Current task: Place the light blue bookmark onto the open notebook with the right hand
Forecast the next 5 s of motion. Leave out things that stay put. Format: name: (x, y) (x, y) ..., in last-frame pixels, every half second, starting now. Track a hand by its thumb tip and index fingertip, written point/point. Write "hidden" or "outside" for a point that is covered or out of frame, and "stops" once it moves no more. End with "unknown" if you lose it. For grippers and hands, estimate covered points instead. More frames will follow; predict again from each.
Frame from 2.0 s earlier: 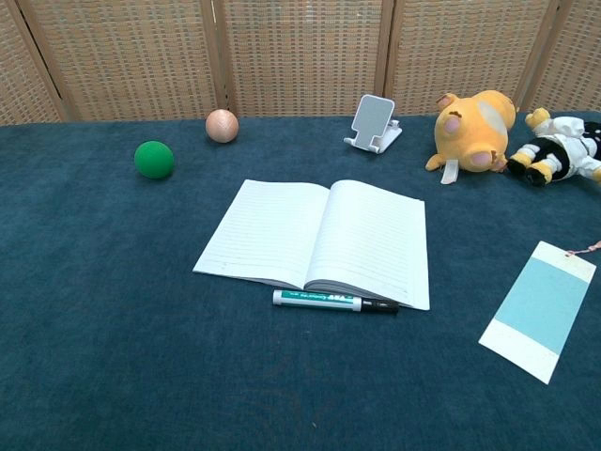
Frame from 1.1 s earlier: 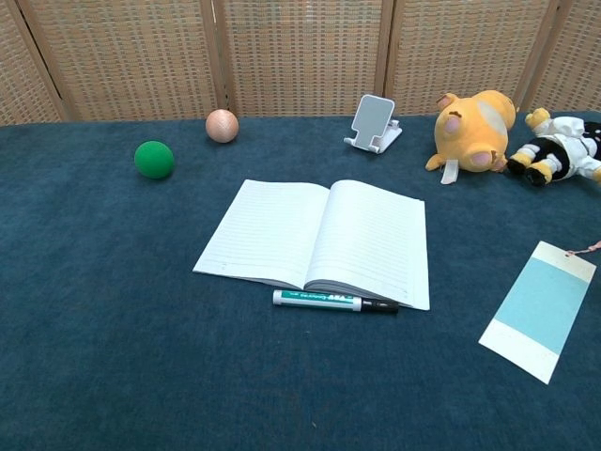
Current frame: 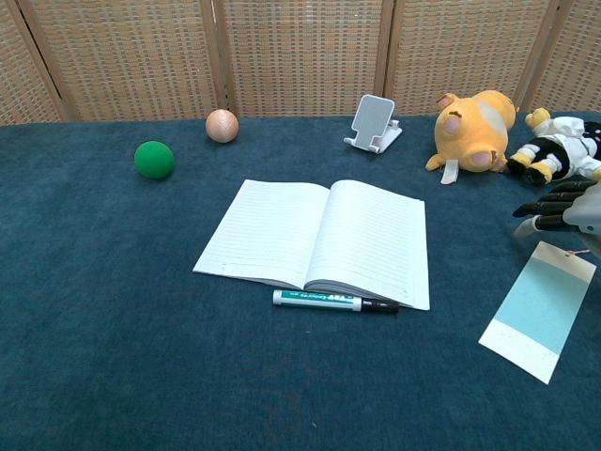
light blue bookmark: (540, 308) (540, 308) (544, 309) (560, 313) (576, 321) (592, 336) (596, 344) stops
five-fingered robot hand: (579, 235)/(516, 235) (579, 245)/(518, 243) (590, 256)/(536, 250) (599, 263)/(552, 254) outside outside outside outside outside (599, 337)/(597, 304) (599, 343)/(594, 306)

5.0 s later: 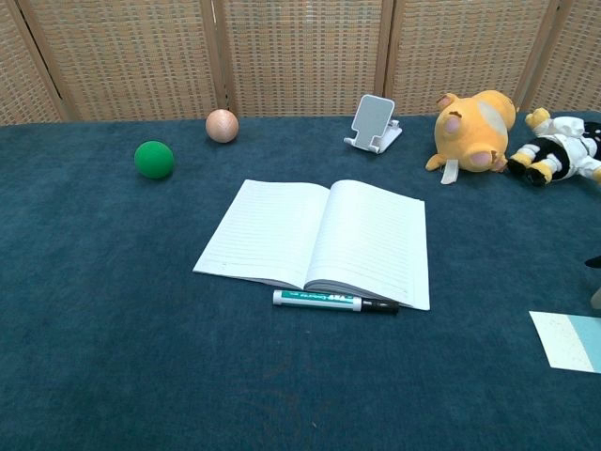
light blue bookmark: (596, 344) (597, 345) (599, 349) (599, 345) (599, 321) (571, 207) (442, 133) (348, 169) (316, 199) (306, 208) (298, 215)
five-fingered robot hand: (599, 343)/(594, 306) (599, 351)/(592, 312) (599, 358)/(596, 319) (599, 355)/(599, 315) (599, 330)/(597, 290) (599, 211)/(546, 182) (460, 156)/(402, 124) (369, 184)/(314, 164) (343, 203)/(288, 198) (336, 204)/(279, 208) (331, 200)/(265, 213)

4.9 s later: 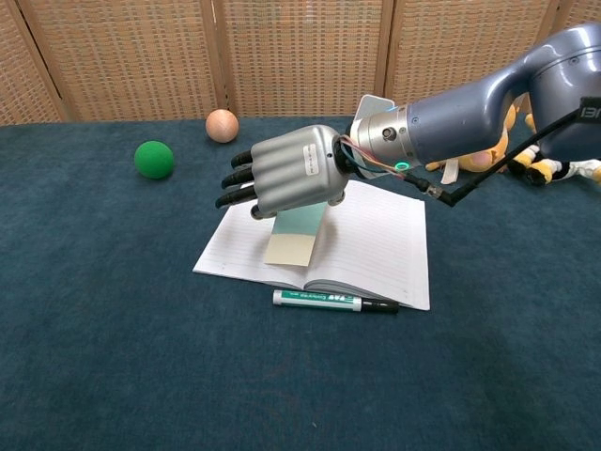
light blue bookmark: (301, 211) (284, 229) (284, 229) (284, 229) (284, 229) (282, 233) (292, 230) (297, 229) stops
five-fingered robot hand: (331, 202)/(273, 214) (332, 193)/(233, 208) (325, 177)/(273, 181) (341, 195)/(294, 204) (323, 215)/(279, 225) (324, 229)/(278, 238) (339, 223)/(294, 232) (352, 224)/(307, 234) (348, 218)/(301, 228) (336, 211)/(291, 221) (332, 216)/(289, 225)

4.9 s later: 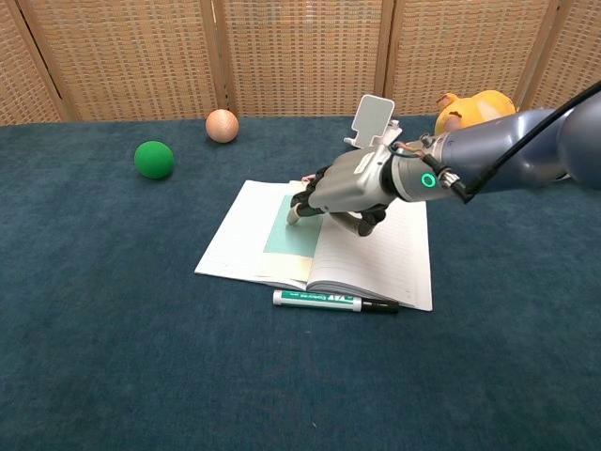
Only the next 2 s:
five-fingered robot hand: (331, 212)/(289, 223) (336, 228)/(290, 235) (339, 226)/(294, 232) (336, 220)/(293, 228) (339, 167)/(288, 167)

